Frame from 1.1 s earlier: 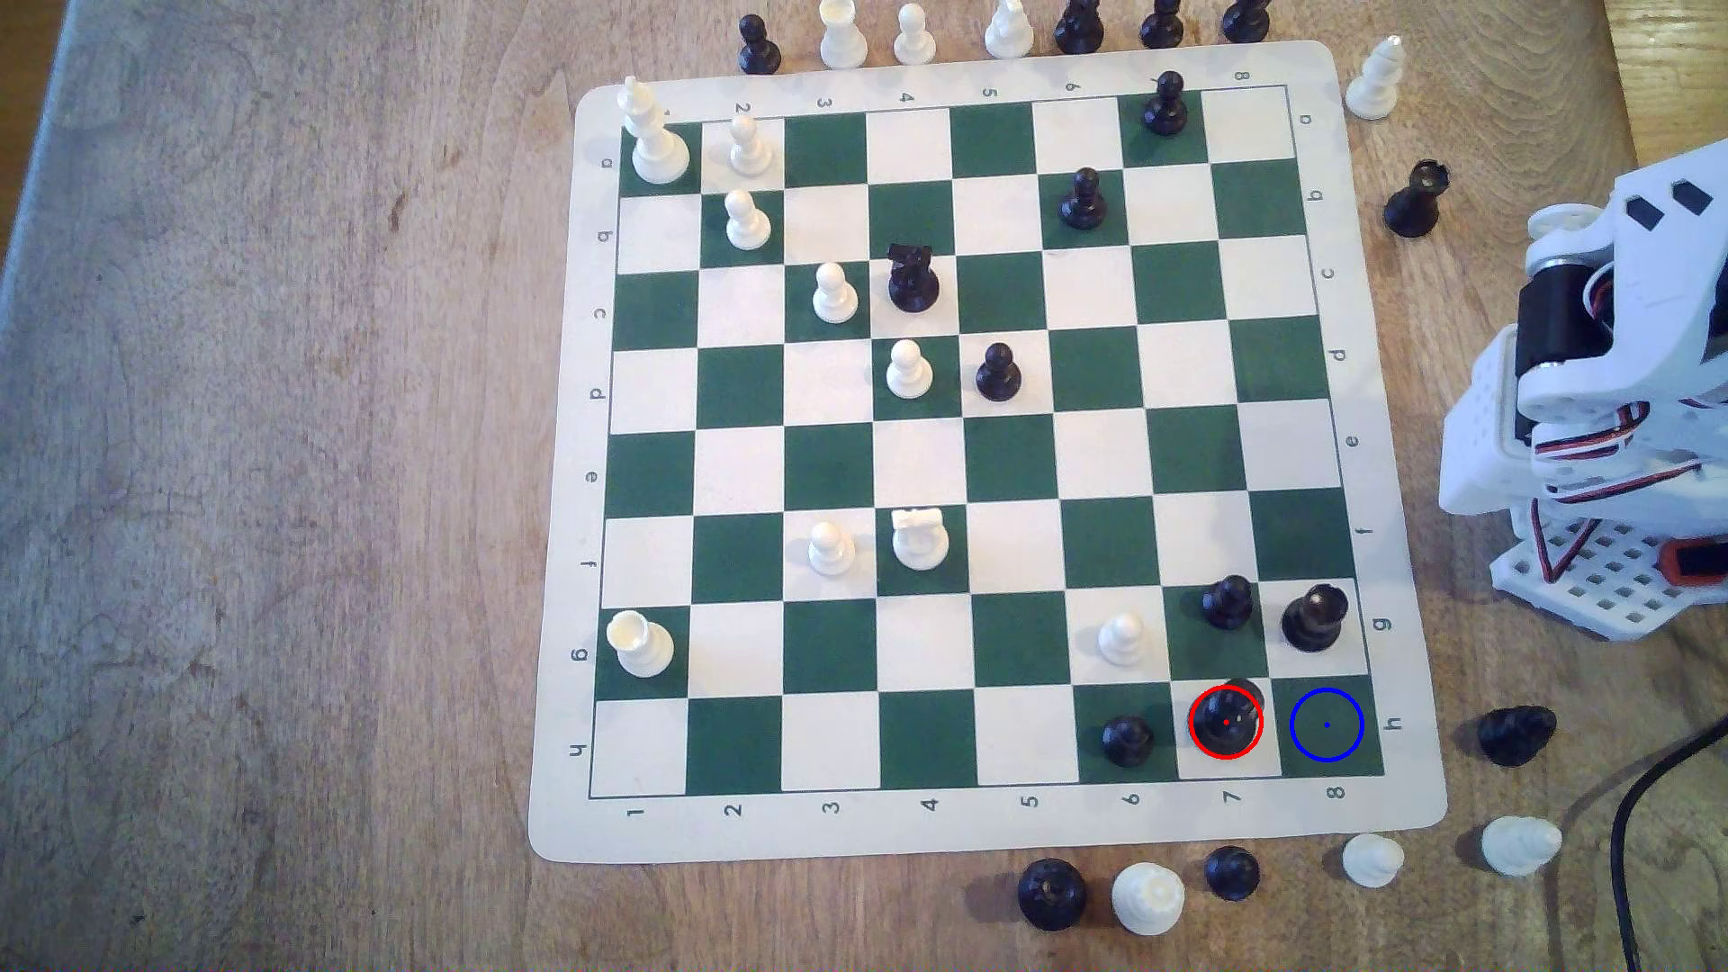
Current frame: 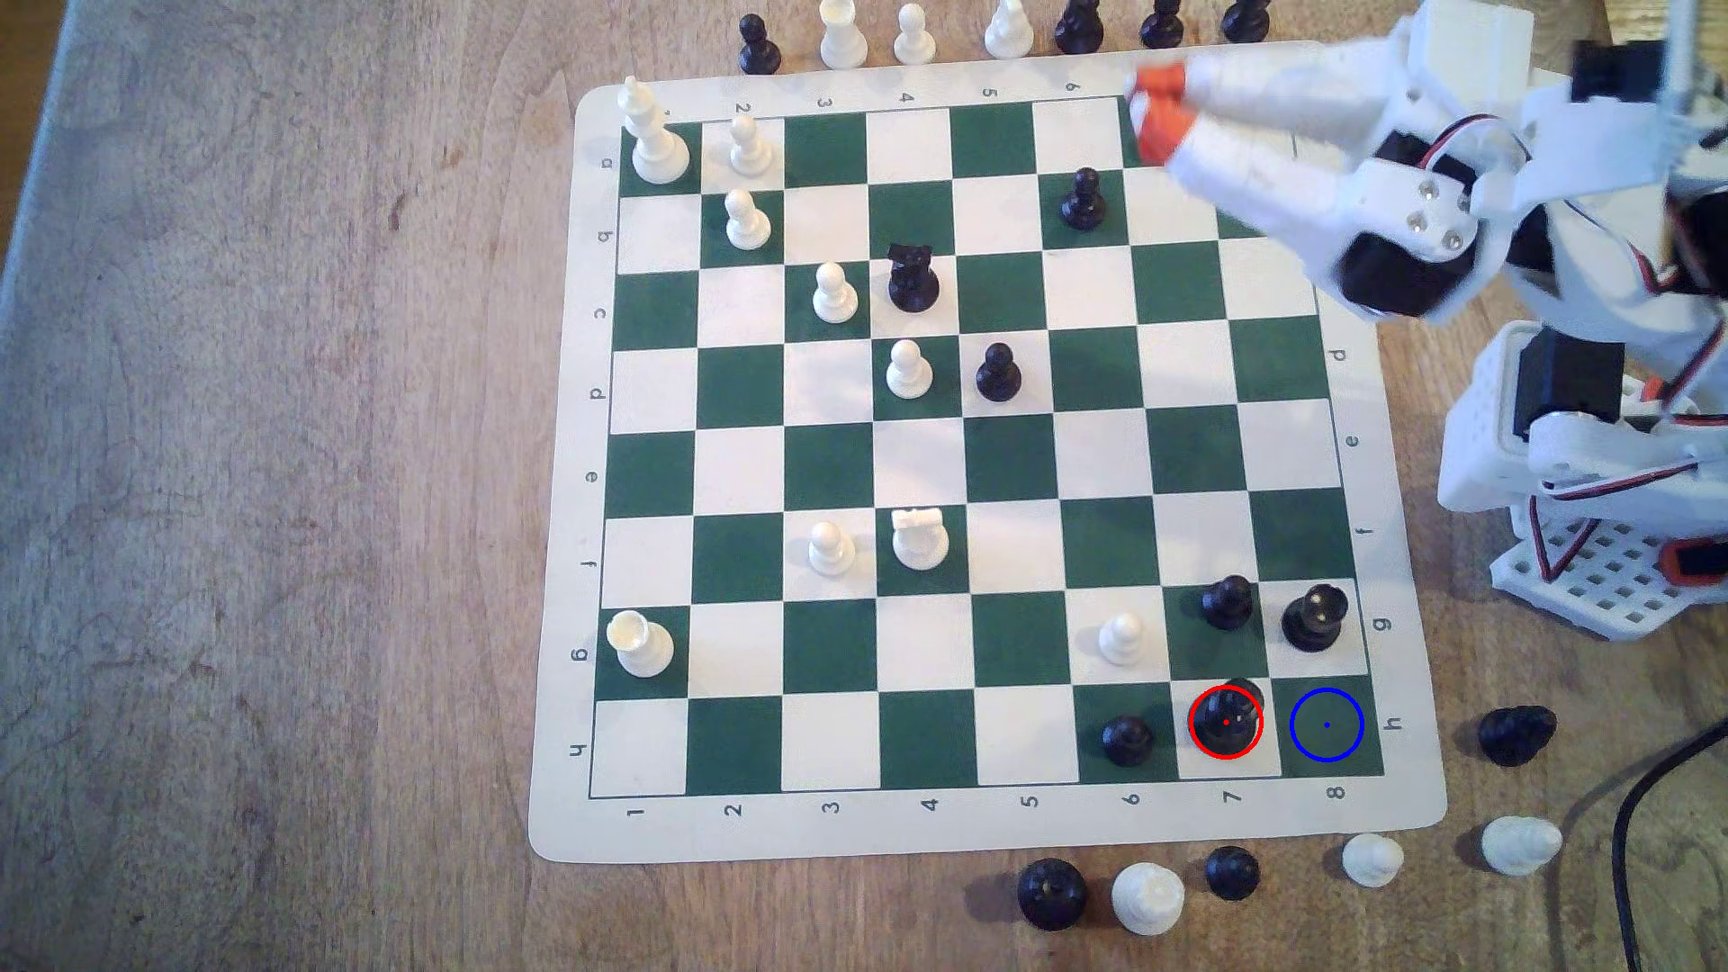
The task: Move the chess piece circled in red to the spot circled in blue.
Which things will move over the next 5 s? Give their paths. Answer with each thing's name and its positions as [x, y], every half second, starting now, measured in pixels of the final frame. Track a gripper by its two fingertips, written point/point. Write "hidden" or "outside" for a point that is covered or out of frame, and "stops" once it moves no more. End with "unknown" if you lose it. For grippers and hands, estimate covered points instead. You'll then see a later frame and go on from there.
gripper: [1108, 138]/[1108, 139] [1237, 519]/[1255, 512] [1308, 614]/[1336, 588] [1278, 679]/[1307, 646] [1240, 719]/[1270, 686] [1235, 729]/[1260, 700] [1239, 733]/[1255, 715] [1257, 714]/[1272, 697] [1350, 721]/[1361, 702] stops

